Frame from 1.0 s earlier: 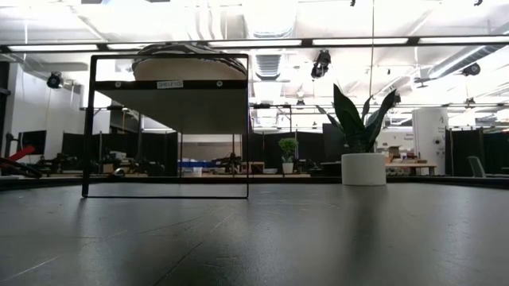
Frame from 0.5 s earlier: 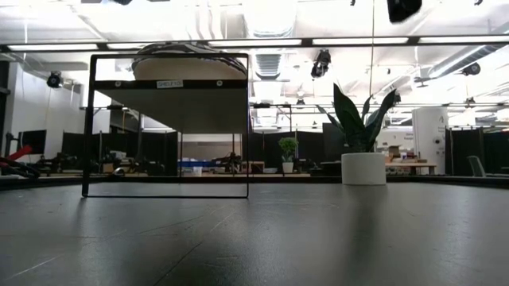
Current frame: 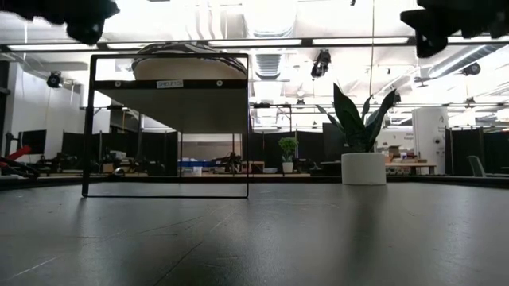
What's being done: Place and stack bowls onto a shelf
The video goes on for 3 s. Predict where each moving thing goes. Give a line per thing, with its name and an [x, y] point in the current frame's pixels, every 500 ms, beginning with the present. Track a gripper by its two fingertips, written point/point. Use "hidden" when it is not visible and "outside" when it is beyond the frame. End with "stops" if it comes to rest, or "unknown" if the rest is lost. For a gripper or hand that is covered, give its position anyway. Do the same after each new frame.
left gripper: [120, 10]/[116, 4] [111, 37]/[106, 31] [119, 55]/[112, 48] [126, 70]/[116, 61] stops
right gripper: [400, 16]/[417, 2] [419, 22]/[438, 8] [412, 43]/[428, 30] [406, 60]/[420, 48] stops

